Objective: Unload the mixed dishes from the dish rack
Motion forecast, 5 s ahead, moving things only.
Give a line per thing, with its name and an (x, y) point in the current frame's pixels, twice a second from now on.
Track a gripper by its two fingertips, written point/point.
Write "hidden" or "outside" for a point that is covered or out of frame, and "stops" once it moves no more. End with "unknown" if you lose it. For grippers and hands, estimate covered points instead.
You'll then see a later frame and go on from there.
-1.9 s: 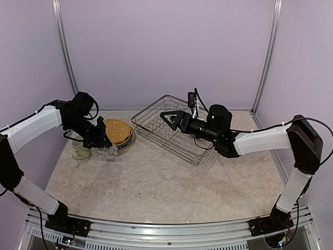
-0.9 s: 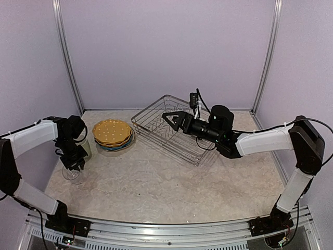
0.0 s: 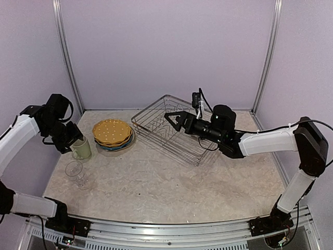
pale green bowl: hidden (200, 129) (200, 129) (200, 129) (200, 129) (200, 129) (200, 129) (199, 131) (196, 130) (192, 123) (181, 113)
robot's left gripper: (71, 149)/(82, 140) (94, 84)/(103, 71) (117, 104)/(130, 99) (117, 106)/(131, 101) (117, 108)/(130, 103) (117, 109)/(130, 103) (118, 109)/(131, 103) (118, 109)/(131, 104) (119, 110)/(132, 104) (123, 115)/(135, 108) (133, 122)/(142, 112)
robot's right gripper: (166, 115)/(177, 118) (168, 115)/(180, 119) (178, 107)/(198, 107) (195, 119)/(213, 115) (194, 124)/(208, 121) (196, 124)/(207, 121) (196, 122)/(204, 121) (198, 124)/(205, 122) (195, 121)/(203, 121) (197, 118)/(203, 120) (187, 107)/(192, 110)

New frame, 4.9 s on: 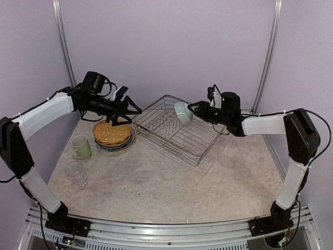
pale green bowl: (184, 113) (158, 116) (147, 122) (144, 123) (135, 134) (124, 148) (111, 165) (105, 176) stops
robot's left gripper: (132, 121)/(141, 112) (140, 123)/(145, 111) (143, 124)/(144, 115) (143, 118)/(144, 116) (143, 121)/(144, 120) (135, 129)/(136, 128) (119, 166)/(120, 165) (116, 181)/(117, 181) (109, 178)/(123, 182) (106, 136)/(127, 136) (71, 69)/(87, 65)
robot's right gripper: (189, 107)/(193, 110) (163, 108)/(167, 111) (151, 114)/(154, 118) (150, 115)/(152, 118) (152, 118)/(156, 123) (167, 110)/(176, 115) (176, 108)/(190, 111) (187, 107)/(203, 109) (195, 108)/(213, 110) (211, 92)/(232, 92) (241, 64)/(263, 65)

